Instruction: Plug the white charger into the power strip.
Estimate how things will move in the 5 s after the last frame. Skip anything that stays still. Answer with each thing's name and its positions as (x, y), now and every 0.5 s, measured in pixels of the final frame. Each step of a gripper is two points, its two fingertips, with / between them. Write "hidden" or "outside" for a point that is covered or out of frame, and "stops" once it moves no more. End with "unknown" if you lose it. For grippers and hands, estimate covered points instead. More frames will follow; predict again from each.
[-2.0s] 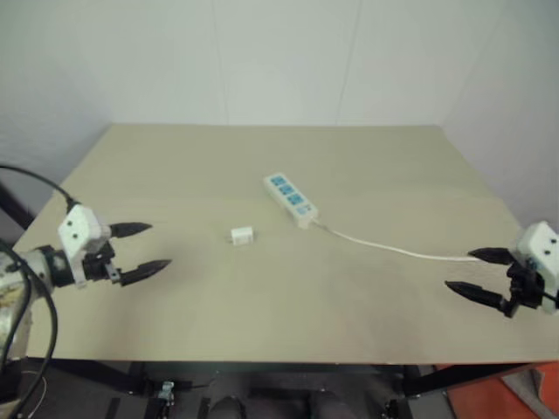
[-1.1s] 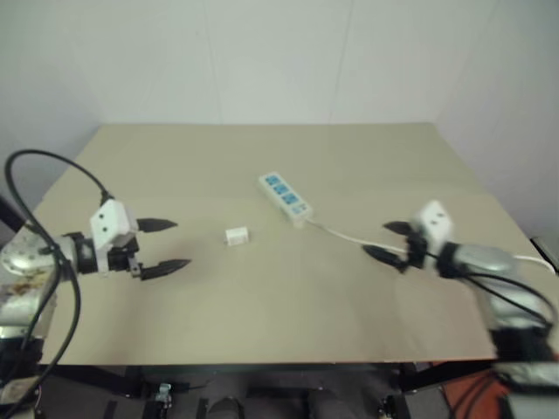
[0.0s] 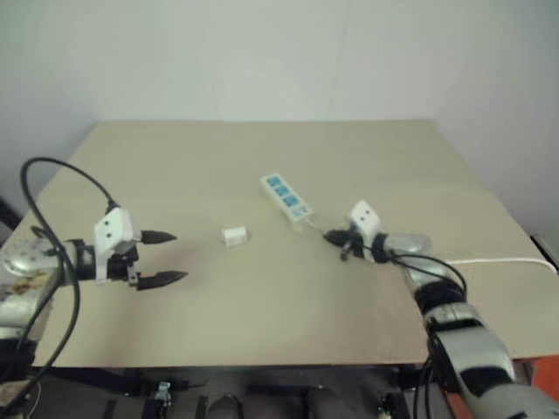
white power strip with blue sockets: (287, 199) (299, 223) (300, 223) (297, 224) (294, 225) (291, 225) (286, 224) stops
left gripper: (177, 237)/(189, 273) (183, 237)/(194, 271) (182, 235)/(191, 271) (182, 232)/(193, 267) (184, 227)/(196, 263) (212, 203)/(219, 236) (248, 195)/(247, 224) (241, 215)/(244, 241) (238, 225)/(244, 250) (239, 229)/(245, 251) (247, 221)/(251, 233)
right gripper: (326, 232)/(322, 237) (338, 252)/(328, 262) (332, 229)/(306, 243) (325, 231)/(299, 244) (320, 232)/(295, 244) (316, 231)/(292, 244) (311, 230)/(288, 243) (312, 230)/(288, 243) (313, 231)/(289, 244) stops

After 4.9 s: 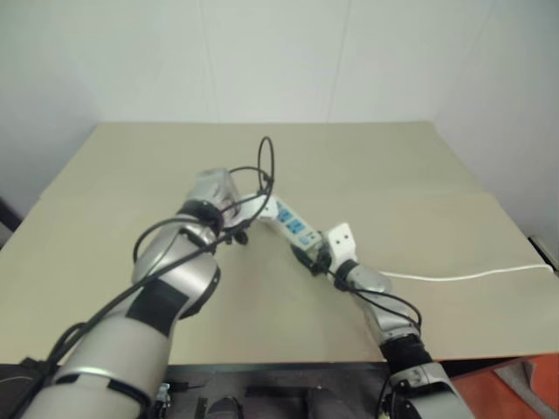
white charger: (237, 236) (256, 190) (250, 221) (249, 252) (259, 264) (259, 270) (258, 274) (254, 277) stops
white power strip with blue sockets: (289, 225) (281, 238) (252, 276) (243, 285) stops
left gripper: (242, 231)/(245, 244) (266, 178)/(271, 188) (261, 207)/(264, 218) (260, 239)/(262, 250) (269, 251)/(271, 263) (270, 257)/(272, 268) (268, 261)/(269, 274) (263, 265)/(265, 278) (260, 267)/(263, 282) (250, 270)/(252, 288) (239, 265)/(240, 291)
right gripper: (314, 231)/(291, 244) (310, 239)/(290, 258) (285, 262)/(276, 294) (274, 267)/(270, 301) (273, 267)/(269, 300) (273, 267)/(269, 299) (273, 268)/(268, 300) stops

